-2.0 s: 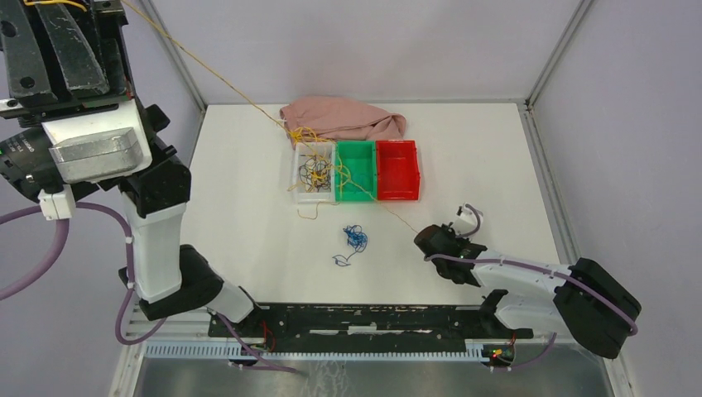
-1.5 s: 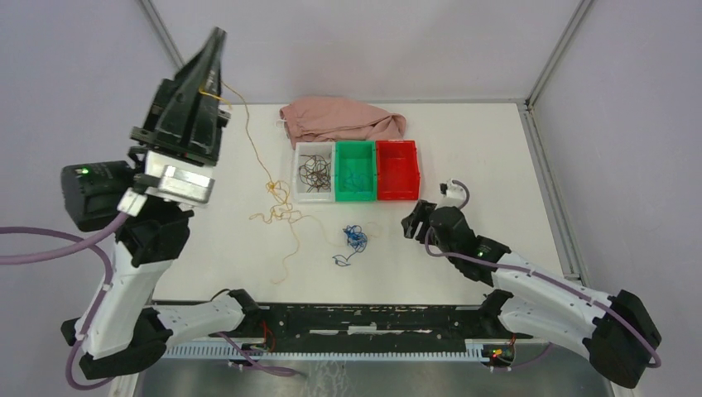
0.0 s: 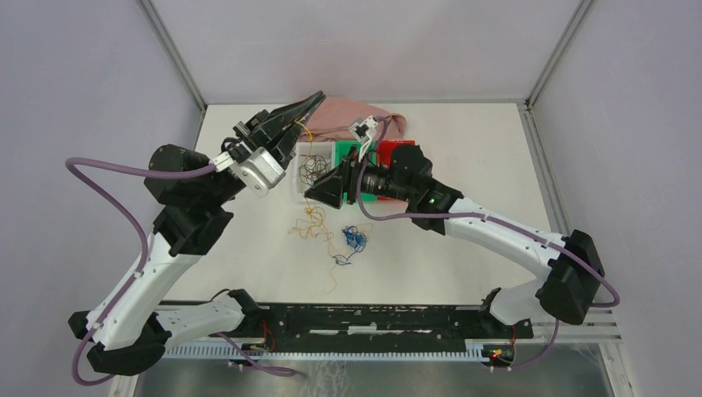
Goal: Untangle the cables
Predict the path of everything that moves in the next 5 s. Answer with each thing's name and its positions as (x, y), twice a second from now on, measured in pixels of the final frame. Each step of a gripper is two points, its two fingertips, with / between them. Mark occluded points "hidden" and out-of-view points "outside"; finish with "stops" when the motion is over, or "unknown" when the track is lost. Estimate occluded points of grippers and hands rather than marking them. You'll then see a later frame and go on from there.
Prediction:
long yellow cable: (314, 215) (315, 207) (316, 205) (311, 188) (303, 189) (300, 190) (301, 189) (300, 194) (299, 186) (303, 184) (307, 178)
yellow cable: (315, 226) (318, 219) (326, 217) (321, 209) (312, 216) (309, 215) (310, 214) (309, 221) (305, 211) (313, 205) (321, 205)
yellow cable: (310, 226) (316, 217) (323, 215) (319, 206) (310, 212) (306, 211) (307, 210) (305, 217) (303, 208) (310, 203) (317, 203)
robot's left gripper: (325, 93)/(325, 93) (318, 92)/(318, 92) (315, 93)/(315, 93) (315, 84)/(315, 84) (289, 64)/(289, 64) (286, 69)/(286, 69) (286, 69)/(286, 69) (286, 69)/(286, 69) (285, 69)/(285, 69) stops
robot's right gripper: (306, 192)/(314, 183) (325, 212)/(335, 205) (311, 194)/(318, 183) (308, 212)/(312, 208) (322, 231)/(328, 227) (323, 224)/(335, 212) (328, 229)/(339, 213) (312, 232)/(320, 218) (313, 215)/(319, 208) (316, 207)/(319, 204) (328, 205)/(328, 205)

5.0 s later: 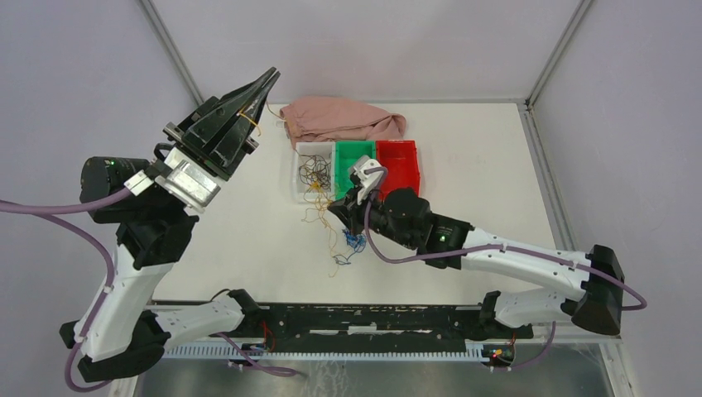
long yellow cable: (307, 178) (306, 149) (277, 142) (248, 121) (201, 112) (186, 138) (247, 153) (274, 170) (267, 171) (268, 165) (267, 171)
yellow cable: (321, 205) (361, 184) (365, 190) (373, 200) (380, 210) (389, 218) (400, 222) (417, 224) stops
yellow cable: (318, 203) (351, 185) (327, 179) (313, 169) (280, 166) (251, 193) (281, 216) (295, 227) (280, 226) (284, 215) (282, 220)
robot's left gripper: (279, 69)/(279, 69) (252, 61)/(252, 61) (202, 39)/(202, 39) (182, 43)/(182, 43) outside outside (177, 16)/(177, 16) (248, 41)/(248, 41) (246, 43)/(246, 43) (242, 44)/(242, 44) (236, 47)/(236, 47)
robot's right gripper: (328, 204)/(328, 204) (366, 193)/(366, 193) (370, 205)/(370, 204) (371, 207)/(371, 207) (429, 212)/(429, 212) (454, 217)/(454, 217) (415, 206)/(425, 207) (369, 197)/(385, 188) (309, 253)/(318, 233) (287, 250)/(292, 240) (309, 239)/(309, 239)

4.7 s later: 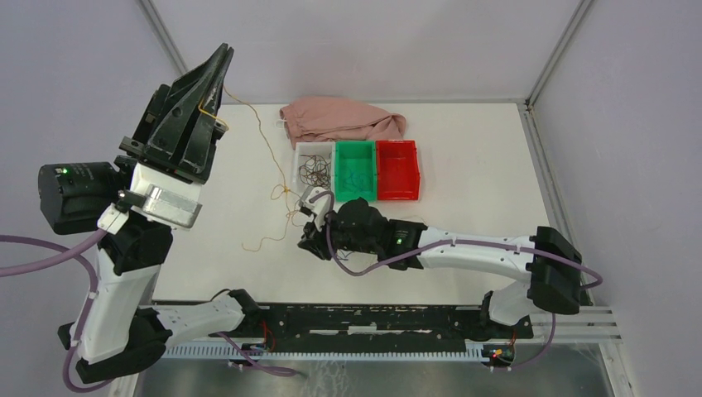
long yellow cable: (273, 158) (262, 179) (261, 181) (258, 172) (259, 177) (263, 172) (258, 140) (171, 169) (251, 168) (250, 181) (259, 186)
yellow cable: (291, 208) (275, 229) (278, 236) (278, 232) (282, 225) (287, 212) (344, 193) (393, 189) (387, 159) (396, 161) (402, 165)
robot's left gripper: (237, 45)/(237, 45) (235, 47)/(235, 47) (233, 46)/(233, 46) (231, 46)/(231, 46) (223, 50)/(223, 50) (220, 49)/(220, 49) outside outside (215, 26)/(215, 26) (229, 40)/(229, 40) (229, 49)/(229, 49)
robot's right gripper: (298, 244)/(301, 238) (307, 240)/(311, 234) (296, 258)/(304, 239) (295, 256)/(307, 236) (301, 254)/(316, 227) (298, 227)/(298, 227) (359, 222)/(359, 222) (377, 222)/(377, 222) (362, 155)/(362, 155) (375, 131)/(375, 131) (396, 143)/(396, 143)

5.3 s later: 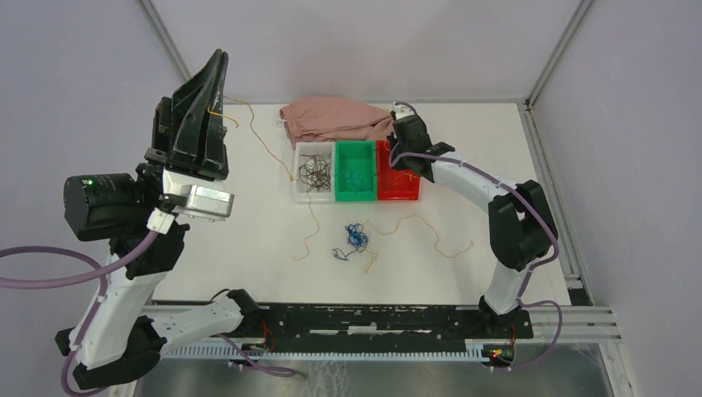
long yellow cable: (288, 172) (261, 183) (268, 181) (267, 187) (268, 188) (266, 188) (257, 193) (269, 193) (259, 194) stops
robot's left gripper: (232, 51)/(232, 51) (229, 52)/(229, 52) (227, 55)/(227, 55) (228, 56)/(228, 56) (223, 62)/(223, 62) stops
robot's right gripper: (394, 161)/(395, 160) (393, 168)/(406, 167) (380, 133)/(401, 132) (373, 134)/(393, 134) (379, 127)/(383, 127) (393, 124)/(393, 124) (402, 154)/(402, 154) (395, 158)/(395, 158) (389, 159)/(395, 158) (389, 141)/(410, 139) (411, 182)/(432, 182)

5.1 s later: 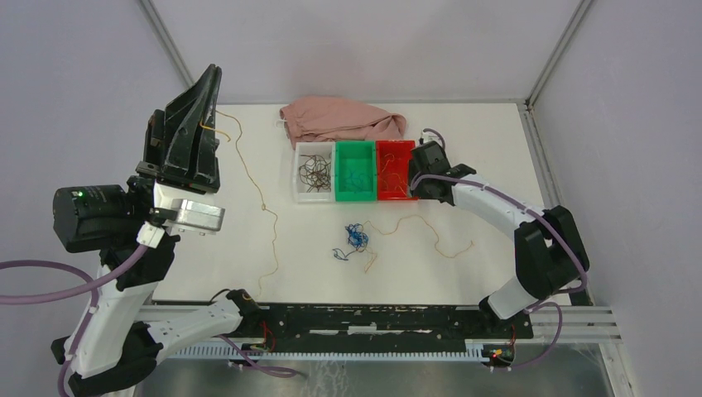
long yellow cable: (261, 197) (266, 193) (264, 195) (271, 195) (279, 197) (284, 198) (292, 201) (329, 152) (385, 156) (403, 154) (409, 146)
robot's left gripper: (226, 65)/(226, 65) (226, 65)/(226, 65) (226, 65)/(226, 65) (232, 67)/(232, 67) (250, 74)/(250, 74) (270, 81)/(270, 81) (279, 87)/(279, 87) (305, 102)/(305, 102) (378, 123)/(378, 123) (381, 120)/(381, 120) (375, 120)/(375, 120)
robot's right gripper: (413, 191)/(430, 192) (414, 191)/(415, 191) (409, 177)/(409, 177) (400, 168)/(400, 168) (390, 166)/(411, 164) (344, 163)/(360, 152) (282, 202)/(285, 184) (332, 145)/(332, 145) (404, 122)/(404, 122) (421, 127)/(421, 127) (438, 116)/(438, 116)

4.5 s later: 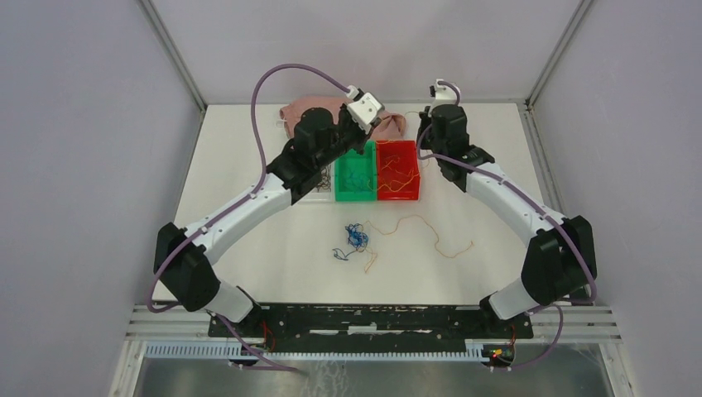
long yellow cable: (404, 154) (409, 146) (404, 151) (394, 163) (396, 163) (397, 165) (398, 173) stops
robot's left gripper: (381, 120)/(381, 120) (374, 119)/(374, 119) (371, 121)/(371, 121) (360, 119)/(360, 119) (360, 124)/(360, 124) (369, 117)/(369, 117) (397, 146)/(397, 146) (398, 165)/(398, 165) (397, 163)/(403, 179) (393, 133)/(398, 161) (368, 162)/(371, 187)
robot's right gripper: (422, 128)/(422, 128) (439, 114)/(439, 114) (426, 116)/(426, 116) (391, 152)/(391, 152) (388, 154)/(406, 156) (425, 154)/(445, 160) (465, 166)/(482, 177) (469, 171)/(485, 182) (458, 176)/(474, 186) (444, 176)/(461, 186) (418, 175)/(436, 183)

